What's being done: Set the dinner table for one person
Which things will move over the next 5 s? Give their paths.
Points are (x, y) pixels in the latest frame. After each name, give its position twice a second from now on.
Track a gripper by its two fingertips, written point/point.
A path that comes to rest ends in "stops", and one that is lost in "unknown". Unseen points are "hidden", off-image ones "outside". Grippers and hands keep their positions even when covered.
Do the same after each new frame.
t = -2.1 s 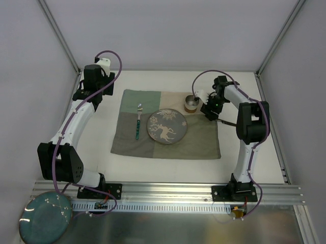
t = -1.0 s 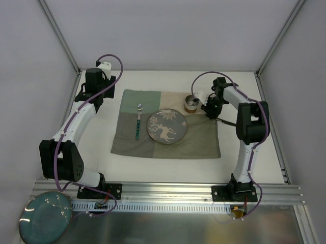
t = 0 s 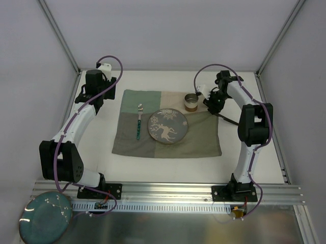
dark table knife: (225, 118) (225, 119) (225, 119) (225, 119) (225, 119) (225, 114) (225, 114) (225, 114) (225, 112) (223, 100) (212, 112)
robot's left gripper: (99, 89)/(112, 91) (100, 89)/(112, 91) (101, 91)/(113, 93) (102, 92)/(114, 94) (104, 95)/(116, 97) (104, 95)/(116, 97) (105, 96)/(116, 98) (106, 98)/(117, 100) (105, 97)/(116, 99) (105, 95)/(116, 97) (104, 93)/(115, 95)
robot's right gripper: (213, 113)/(213, 111) (216, 116)/(220, 108) (220, 122)/(224, 115) (220, 122)/(222, 115) (220, 121)/(222, 113) (220, 118)/(221, 113) (220, 119)/(221, 113) (220, 113)/(220, 113) (220, 112)/(220, 112) (220, 97)/(220, 97) (212, 113)/(212, 113)

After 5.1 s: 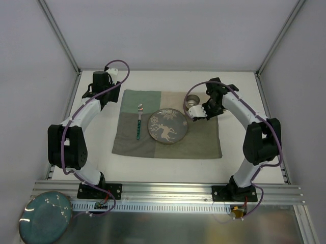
dark table knife: (211, 114) (211, 119) (209, 125) (206, 130) stops
robot's left gripper: (104, 92)/(115, 95) (104, 90)/(115, 93) (105, 90)/(116, 93) (106, 92)/(117, 95) (107, 93)/(118, 96) (107, 96)/(119, 99) (107, 96)/(119, 98) (103, 97)/(115, 99) (102, 100)/(114, 102) (110, 96)/(122, 99) (113, 96)/(125, 99)
robot's right gripper: (213, 114)/(213, 114) (213, 117)/(213, 117) (209, 125)/(209, 125) (204, 130)/(203, 130) (202, 132)/(201, 131) (202, 132)/(200, 128) (203, 51)/(212, 38) (220, 96)/(236, 98) (199, 121)/(213, 126) (197, 126)/(211, 129) (195, 119)/(209, 124)

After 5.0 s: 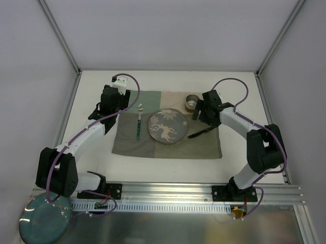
robot's left gripper: (112, 96)/(124, 99) (157, 107)/(164, 117) (186, 127)/(187, 139) (201, 119)/(202, 131) (203, 125)/(204, 135) (202, 128)/(203, 139) (203, 130)/(203, 136) (203, 131)/(203, 136) (203, 132)/(203, 135) (202, 131)/(203, 134) (202, 128)/(202, 130)
robot's right gripper: (195, 119)/(208, 123) (239, 99)/(253, 107) (263, 110)/(275, 121) (257, 114)/(267, 126) (257, 112)/(267, 124) (256, 112)/(266, 123) (255, 111)/(265, 123) (255, 111)/(265, 122) stops

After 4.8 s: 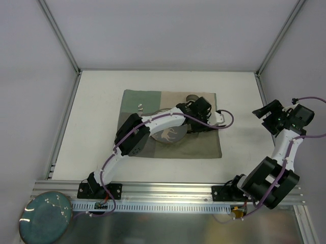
dark table knife: (206, 129) (207, 128) (207, 127) (207, 127) (205, 122) (204, 117) (204, 117) (202, 125) (200, 129) (200, 132) (201, 132)
robot's left gripper: (201, 130)/(202, 131) (201, 128)/(202, 130) (205, 127)/(205, 129) (205, 128)/(206, 129) (203, 124)/(204, 125) (202, 114)/(203, 115) (202, 115)/(204, 116) (201, 127)/(203, 128) (198, 130)/(200, 131) (197, 136)/(199, 137) (199, 135)/(201, 135)
robot's right gripper: (254, 112)/(263, 122) (253, 112)/(262, 122) (253, 112)/(262, 122) (253, 112)/(262, 121) (253, 112)/(262, 121) (253, 111)/(262, 120) (250, 109)/(261, 117) (246, 108)/(259, 114) (246, 108)/(260, 113) (246, 109)/(260, 115) (245, 112)/(259, 117)

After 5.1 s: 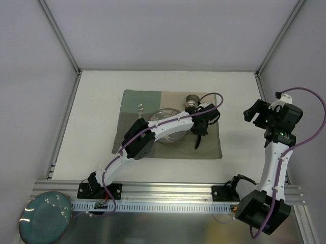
dark table knife: (201, 131) (199, 130) (199, 129) (198, 128) (198, 127) (197, 126) (203, 128) (204, 126) (205, 120) (206, 114) (207, 112)
robot's left gripper: (199, 135)/(201, 135) (197, 133)/(199, 133) (196, 131)/(198, 131) (196, 131)/(198, 131) (194, 129)/(196, 130) (195, 129)/(196, 129) (202, 127)/(203, 128) (196, 127)/(197, 129) (195, 120)/(197, 122) (199, 114)/(200, 115) (200, 113)/(202, 114)
robot's right gripper: (245, 112)/(259, 117) (245, 112)/(259, 117) (244, 112)/(259, 117) (244, 112)/(259, 117) (243, 113)/(257, 118) (242, 114)/(256, 118) (242, 114)/(256, 118) (241, 114)/(255, 118) (233, 114)/(238, 119) (232, 108)/(233, 115) (223, 99)/(222, 106)

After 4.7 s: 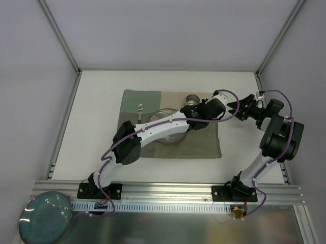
dark table knife: (207, 112) (207, 112) (206, 111) (205, 110) (205, 109) (205, 109) (205, 109) (205, 109) (204, 108) (204, 107) (202, 105)
robot's left gripper: (199, 113)/(201, 114) (200, 113)/(202, 114) (200, 113)/(201, 114) (199, 112)/(200, 113) (199, 111)/(200, 112) (199, 111)/(201, 113) (199, 112)/(201, 113) (200, 112)/(200, 112) (196, 110)/(197, 111) (169, 99)/(175, 102) (185, 115)/(188, 119)
robot's right gripper: (228, 104)/(229, 110) (219, 97)/(218, 104) (212, 94)/(212, 100) (218, 91)/(217, 96) (218, 91)/(217, 96) (215, 90)/(215, 94) (210, 92)/(210, 94) (210, 93)/(210, 93) (210, 93)/(210, 93) (219, 86)/(219, 86) (216, 84)/(216, 84)

